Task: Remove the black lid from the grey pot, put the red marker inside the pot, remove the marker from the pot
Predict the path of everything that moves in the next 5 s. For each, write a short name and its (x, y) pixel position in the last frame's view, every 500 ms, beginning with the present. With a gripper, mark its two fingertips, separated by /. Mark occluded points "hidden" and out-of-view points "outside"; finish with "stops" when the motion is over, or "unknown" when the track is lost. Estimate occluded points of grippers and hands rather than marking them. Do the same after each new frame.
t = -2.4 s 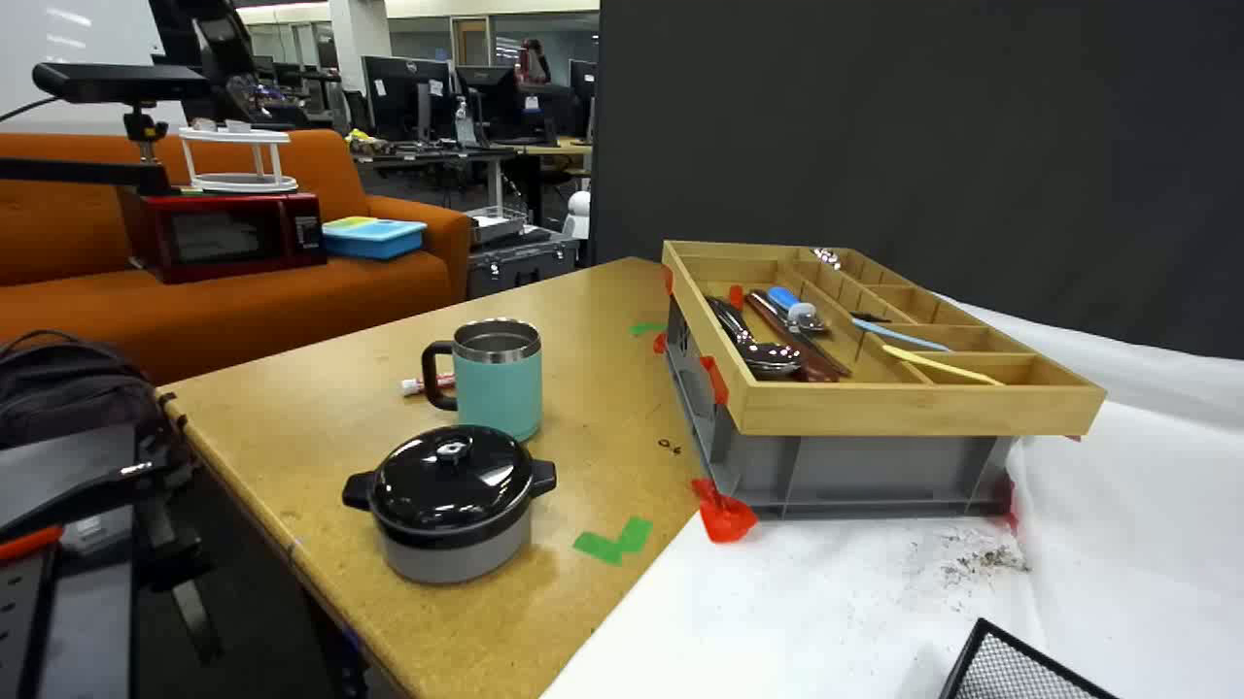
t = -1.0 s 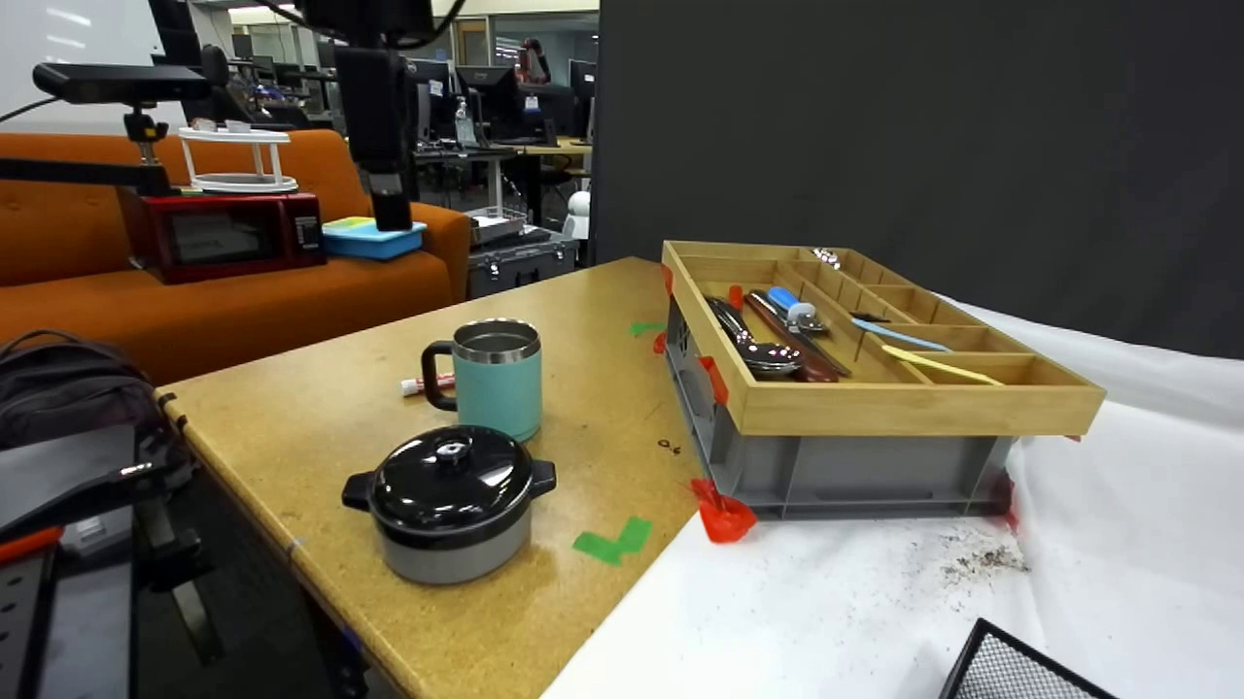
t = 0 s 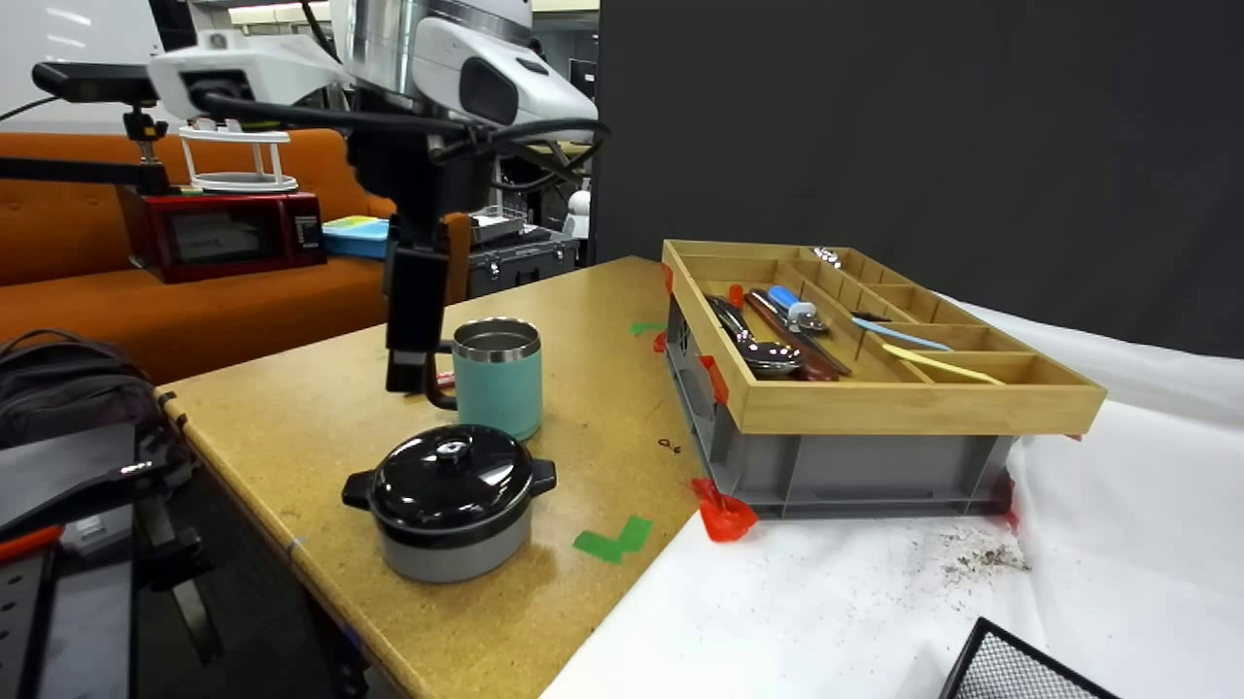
black pot lid: (451, 478) (451, 478) (451, 478) (451, 478) (455, 477) (466, 476) (461, 472) (431, 460) stops
grey pot: (451, 509) (451, 509) (451, 509) (451, 509) (455, 508) (466, 505) (461, 501) (433, 489) stops
gripper: (411, 387)/(407, 323) (407, 390)/(403, 326) (400, 433)/(404, 364) (429, 458)/(435, 389) (476, 491)/(481, 424) (501, 480)/(505, 444) (494, 463)/(494, 462) (447, 466)/(458, 434) (420, 453)/(443, 392) (389, 451)/(412, 392) (387, 448)/(403, 408)

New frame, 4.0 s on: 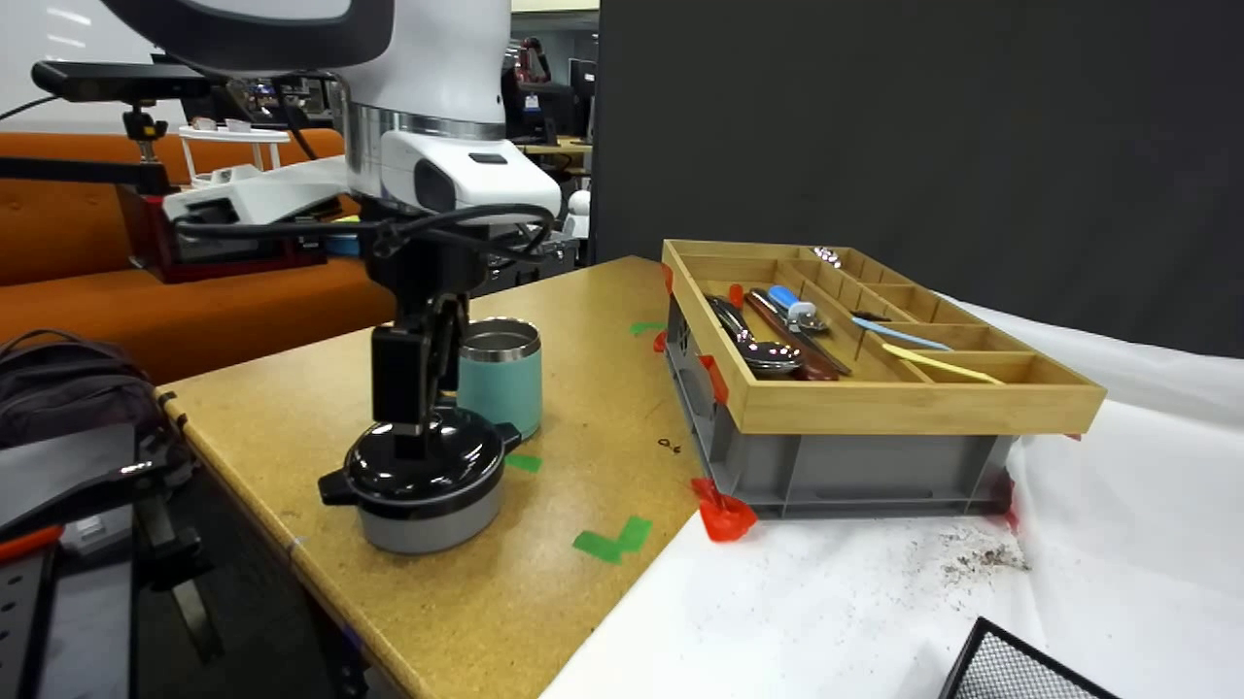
black pot lid: (424, 456) (424, 456) (424, 456) (429, 454) (443, 447) (451, 446) (453, 441) (467, 405) (455, 317) (357, 287) (297, 369)
grey pot: (426, 485) (426, 485) (426, 485) (430, 483) (444, 474) stops
gripper: (420, 453)/(443, 392) (389, 451)/(412, 392) (387, 448)/(403, 408) (394, 453)/(410, 394) (429, 453)/(436, 412) (442, 438)/(445, 417) (444, 434)/(448, 412) (459, 395)/(461, 375) (456, 309)/(456, 296) (359, 268)/(354, 261) (298, 357)/(292, 348)

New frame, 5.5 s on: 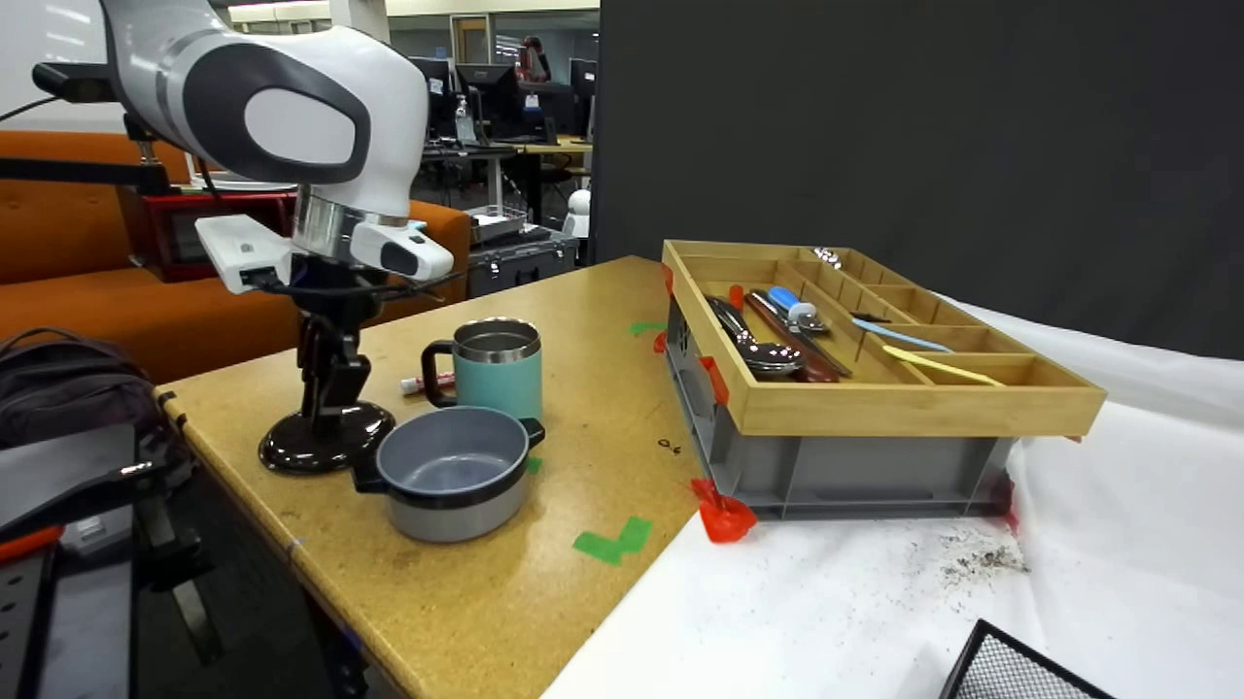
gripper: (325, 429)/(315, 414) (327, 439)/(302, 404) (327, 436)/(295, 394) (341, 377)/(308, 338) (320, 266)/(298, 235) (270, 210)/(257, 183) (272, 207)/(258, 180) (287, 210)/(271, 183) (368, 242)/(344, 218) (416, 273)/(400, 247) (427, 312)/(413, 283)

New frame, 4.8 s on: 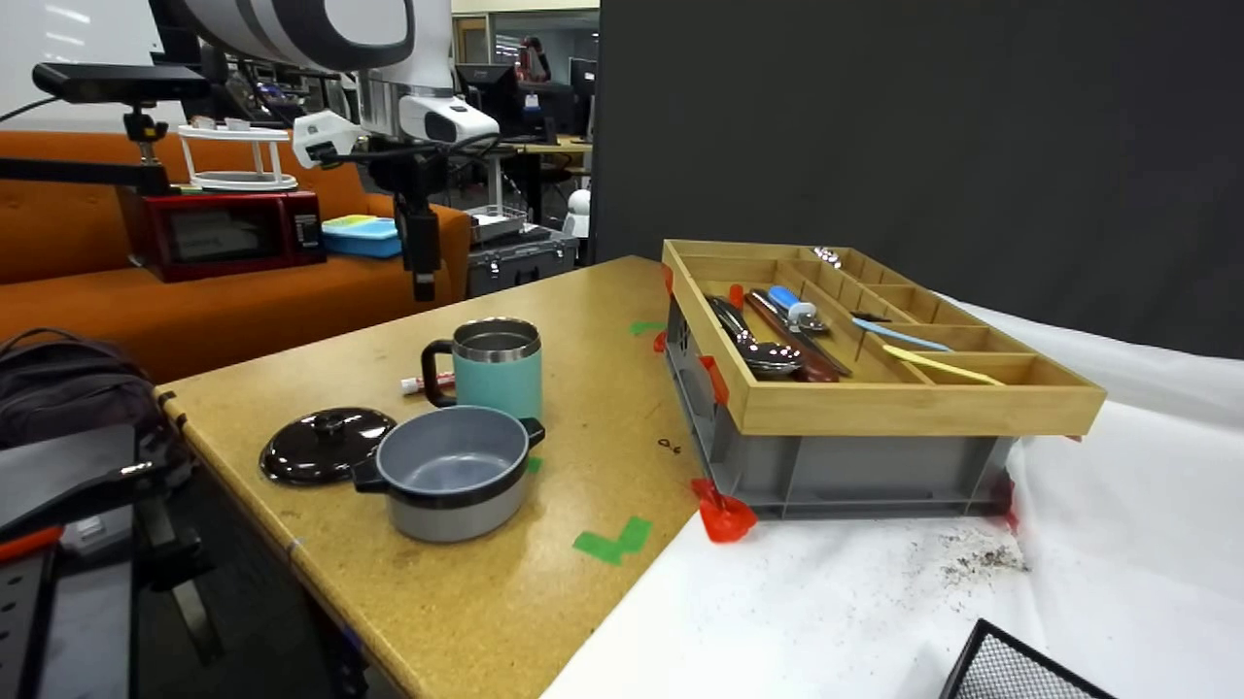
red marker: (447, 381) (447, 381) (447, 381) (447, 379) (442, 360) (425, 306) (406, 256) (379, 219) (332, 222) (330, 315) (384, 389)
gripper: (427, 297)/(412, 269) (438, 341)/(424, 312) (451, 379)/(436, 348) (444, 392)/(431, 366) (444, 382)/(439, 373) (426, 351)/(423, 345) (411, 258)/(408, 252) (373, 226)/(375, 221) (326, 227)/(335, 221) (317, 329)/(328, 318) (355, 382)/(366, 371)

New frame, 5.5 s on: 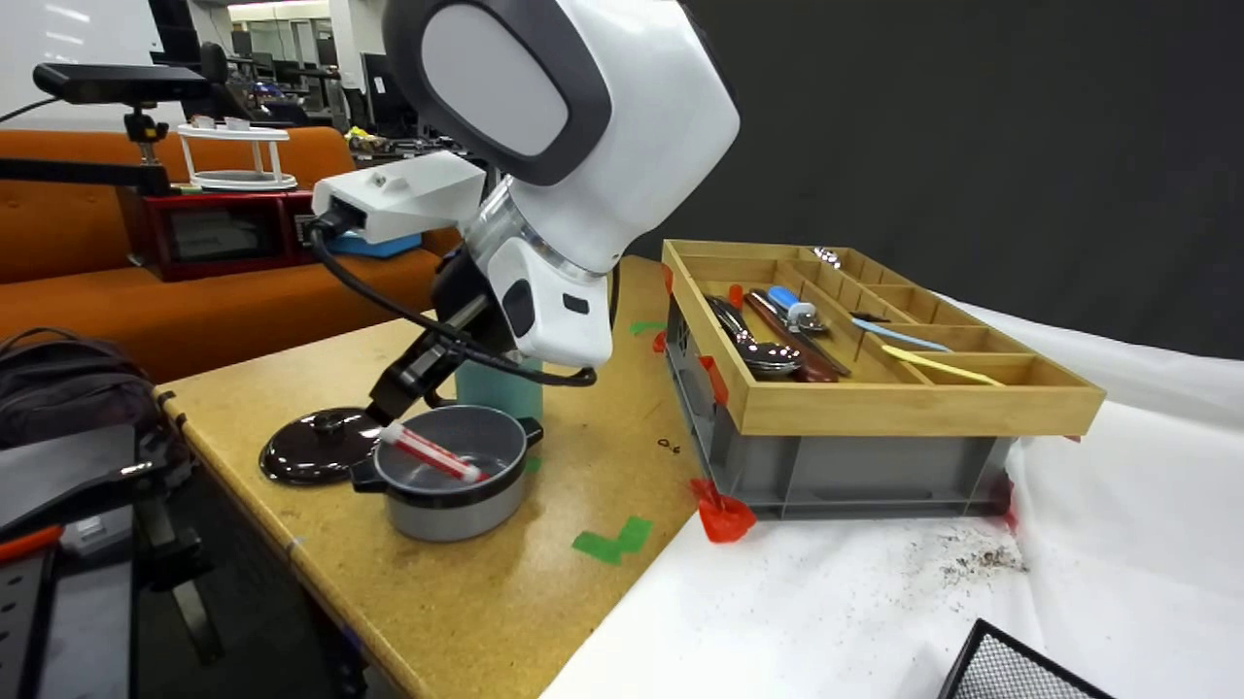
gripper: (379, 421)/(403, 397) (379, 333)/(419, 291) (328, 184)/(356, 170) (347, 180)/(366, 166) (364, 212)/(390, 192) (399, 292)/(437, 252) (434, 388)/(469, 330) (442, 386)/(473, 327) (442, 416)/(473, 356) (461, 450)/(482, 400) (455, 500)/(472, 463)

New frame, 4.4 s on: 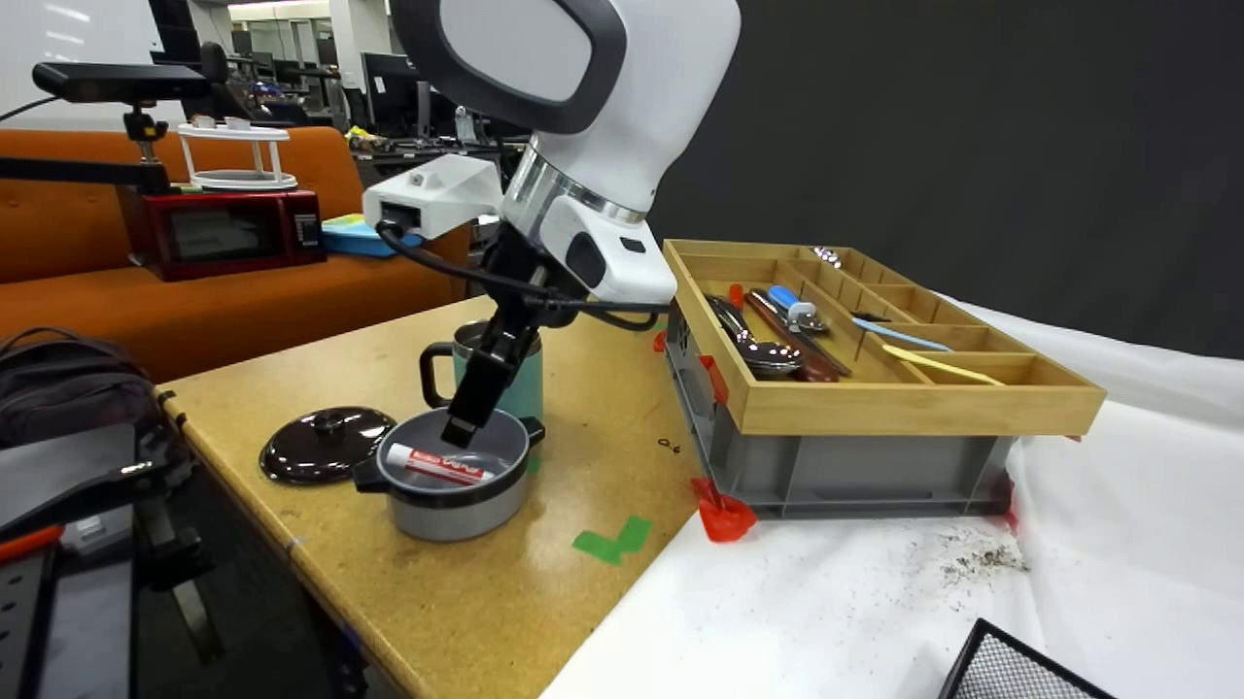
red marker: (445, 468) (449, 470) (440, 468) (426, 461) (435, 419) (448, 357) (392, 297) (325, 259) (330, 308) (367, 352) (400, 375)
gripper: (457, 443)/(482, 389) (460, 489)/(476, 452) (438, 508)/(453, 472) (436, 487)/(441, 474) (447, 454)/(452, 442) (458, 377)/(463, 366) (405, 310)/(409, 302) (344, 268)/(345, 262) (318, 322)/(315, 316) (387, 368)/(383, 360) (420, 381)/(409, 364)

